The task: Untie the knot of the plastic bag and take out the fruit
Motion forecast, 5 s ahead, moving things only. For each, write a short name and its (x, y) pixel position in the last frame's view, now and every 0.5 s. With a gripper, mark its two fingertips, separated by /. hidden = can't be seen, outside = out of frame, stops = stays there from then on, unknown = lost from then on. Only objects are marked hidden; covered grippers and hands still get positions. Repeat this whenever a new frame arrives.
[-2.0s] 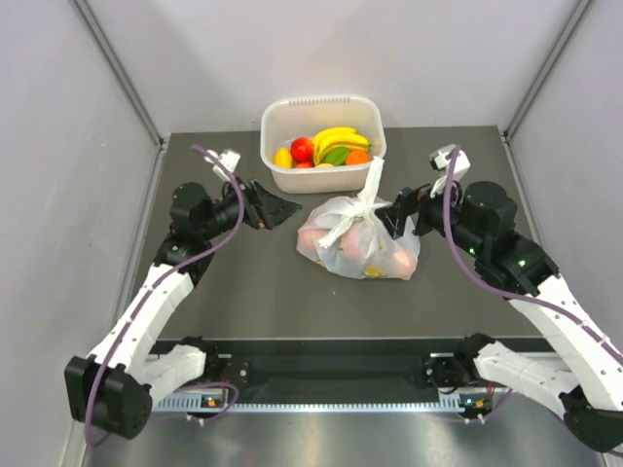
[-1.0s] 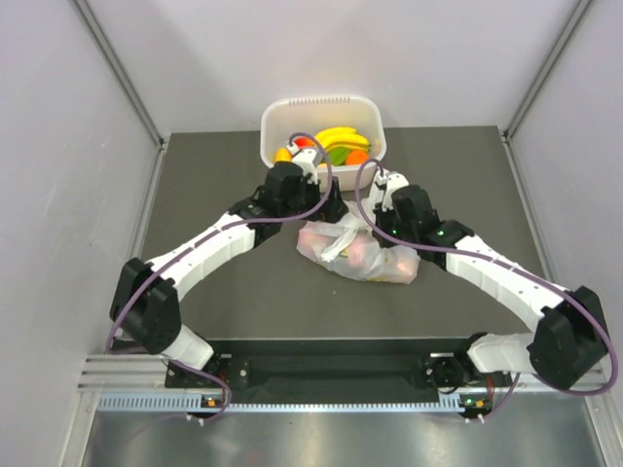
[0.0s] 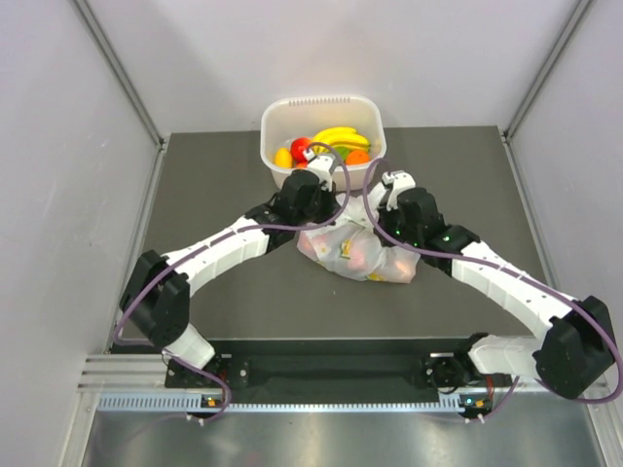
white printed plastic bag: (357, 239) (357, 239) (358, 239) (358, 239) (361, 236) (377, 225) (394, 215) (376, 249) stops
pink peach: (360, 254) (364, 254) (365, 259) (366, 261) (370, 254) (381, 242) (392, 230) (377, 228) (383, 226) hidden hidden
orange-red fruit: (403, 268) (409, 266) (409, 266) (409, 266) (414, 267) (424, 267) (433, 267) hidden hidden hidden hidden
robot's left gripper: (338, 208)/(338, 208) (306, 202)/(306, 202) (303, 200)/(303, 200) (305, 203)/(305, 203) (299, 201)/(299, 201) (322, 184)/(322, 184) (348, 166)/(348, 166) (313, 214)/(325, 213) (301, 218)/(319, 217) (288, 220)/(308, 217) (281, 225)/(302, 222)
robot's right gripper: (377, 229)/(377, 229) (392, 226)/(392, 226) (369, 222)/(398, 212) (372, 215)/(377, 214) (421, 206)/(422, 206) (436, 195)/(436, 195) (434, 207)/(434, 207) (388, 262)/(389, 262) (388, 242)/(418, 230) (346, 251)/(372, 221) (364, 235)/(365, 235)

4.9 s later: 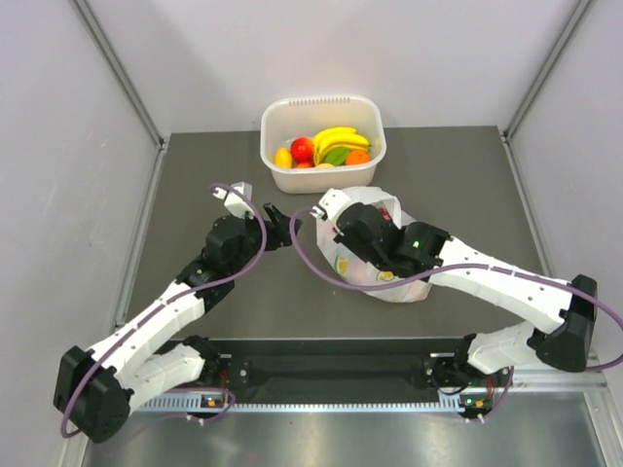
white printed plastic bag: (377, 246) (378, 243) (378, 246) (379, 246) (376, 248) (366, 248) (361, 245) (361, 243) (364, 244) (366, 245) (369, 246)
pink peach: hidden (385, 228) (386, 229) (386, 229) hidden hidden (370, 232) stops
dark red grape bunch: (381, 214) (385, 219) (386, 218) (386, 218) hidden hidden (355, 219) stops
dark red grape bunch: hidden (404, 240) (400, 232) (400, 232) hidden hidden hidden hidden hidden hidden (388, 238)
robot's left gripper: (279, 224)/(301, 221) (322, 221)/(342, 218) (363, 226)/(388, 219) (378, 237)/(401, 229) (359, 222)/(359, 222) (309, 201)/(309, 201) (282, 189)/(299, 192) (273, 180)/(292, 184) (270, 188)/(290, 191) (316, 223)/(336, 227) (323, 221)/(348, 220)
robot's right gripper: (359, 236)/(362, 233) (419, 238)/(419, 238) (406, 252)/(406, 252) (407, 252)/(407, 252) (412, 251)/(412, 251) (425, 252)/(425, 252) (421, 256)/(456, 250) (374, 219)/(411, 190) (343, 211)/(368, 185) (357, 205)/(372, 193) (364, 211)/(364, 211)

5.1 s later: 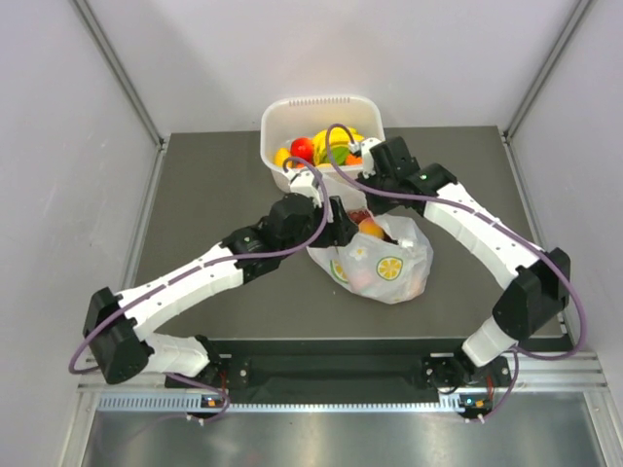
white printed plastic bag: (370, 246) (375, 246) (384, 236) (413, 209) (392, 236) (390, 252) (389, 251) stops
pink peach: (371, 232) (371, 235) (376, 235) (399, 222) (385, 260) (381, 266) (381, 267) (382, 266) (383, 266) (383, 267) (377, 270)
dark red grape bunch: (360, 218) (377, 224) (383, 223) (391, 223) (374, 231) (368, 242) (367, 245) (367, 246) (367, 246) hidden hidden
dark red grape bunch: (388, 238) (393, 240) (400, 230) (417, 195) (406, 240) (402, 253) (403, 256) (404, 256) hidden hidden hidden
orange-red fruit: (416, 284) (416, 287) (419, 285) (441, 263) hidden (417, 278) (418, 277) (422, 271) (422, 271) hidden hidden
robot's left gripper: (329, 227)/(356, 227) (341, 221)/(364, 219) (355, 224)/(355, 224) (346, 221)/(346, 221) (330, 258)/(330, 258) (325, 254)/(342, 256) (363, 284)/(379, 294) (353, 263)/(372, 272) (366, 250)/(386, 261) (371, 263)/(394, 278) (372, 264)/(393, 278)
robot's right gripper: (370, 206)/(370, 206) (373, 202)/(373, 202) (431, 164)/(431, 164) (451, 129)/(451, 129) (390, 226)/(390, 226) (384, 254)/(384, 254) (389, 254)/(389, 254) (394, 252)/(394, 252) (394, 256)/(394, 256) stops

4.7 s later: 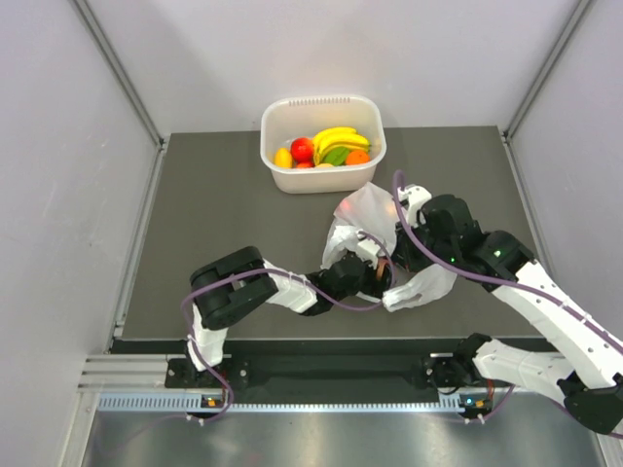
pink peach: (382, 269) (372, 270) (347, 279) (316, 187) (298, 124) (304, 154) (306, 166) stops
robot's left gripper: (372, 265)/(394, 280) (364, 269)/(385, 283) (343, 276)/(362, 294) (282, 154)/(310, 155) (289, 140)/(312, 139) (283, 147)/(312, 145) (302, 193)/(325, 200) (357, 269)/(366, 274) (363, 262)/(370, 265) (345, 248)/(375, 252) (366, 242)/(378, 244)
robot's right gripper: (392, 257)/(392, 257) (393, 256)/(393, 256) (396, 250)/(396, 250) (394, 251)/(394, 251) (386, 251)/(386, 251) (385, 251)/(385, 251) (387, 250)/(387, 250) (389, 246)/(390, 246) (390, 246)/(390, 246) (387, 247)/(387, 247) (384, 247)/(384, 247)

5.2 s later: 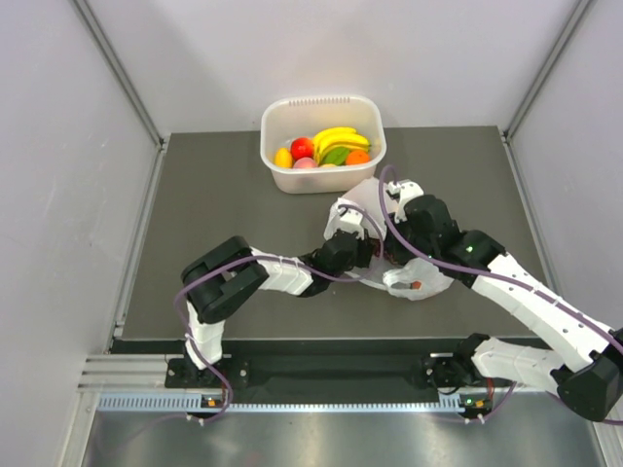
pink peach: (306, 166) (306, 166) (306, 166) (306, 166) (307, 167) (315, 168) stops
dark red grape bunch: (372, 248) (369, 262) (355, 271) (339, 192) (298, 121) (307, 147) stops
robot's left gripper: (372, 245)/(374, 246) (368, 262)/(368, 262) (352, 278)/(352, 278) (327, 178)/(327, 178) (289, 119)/(289, 119) (274, 130)/(303, 126) (315, 191)/(333, 196) (374, 288)/(382, 296) (376, 261)/(388, 268) (369, 261)/(395, 270) (382, 252)/(410, 256)
robot's right gripper: (383, 246)/(383, 246) (384, 244)/(385, 244) (386, 241)/(387, 241) (385, 240)/(385, 240) (381, 239)/(381, 239) (378, 238)/(378, 238) (381, 238)/(382, 238) (402, 258)/(402, 258) (408, 272)/(408, 272) stops

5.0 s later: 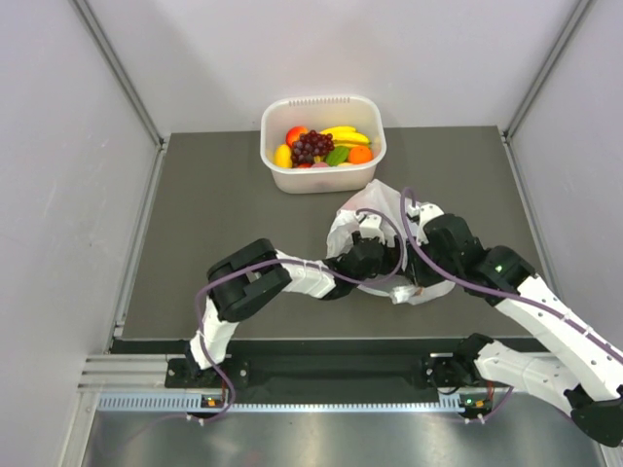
dark red grape bunch: hidden hidden (388, 255) (359, 253) (326, 161) (307, 132) (319, 150) stops
yellow-orange fruit: hidden hidden (376, 239) (380, 241) (380, 241) (380, 241) (380, 241) (380, 241) (382, 243) (386, 246) (386, 247)
robot's left gripper: (382, 252)/(410, 256) (399, 248)/(400, 248) (379, 249)/(380, 249) (349, 250)/(349, 250) (307, 142)/(307, 142) (300, 125)/(300, 125) (292, 136)/(320, 135) (348, 210)/(370, 224) (373, 257)/(394, 271) (386, 263)/(409, 276) (363, 249)/(394, 257)
robot's right gripper: (407, 272)/(410, 271) (405, 270)/(405, 269) (406, 258)/(406, 258) (398, 247)/(399, 247) (398, 245)/(398, 245) (392, 243)/(392, 243) (390, 242)/(390, 242) (410, 250)/(410, 250) (425, 281)/(433, 280) (428, 302)/(448, 300) (414, 296)/(449, 292)

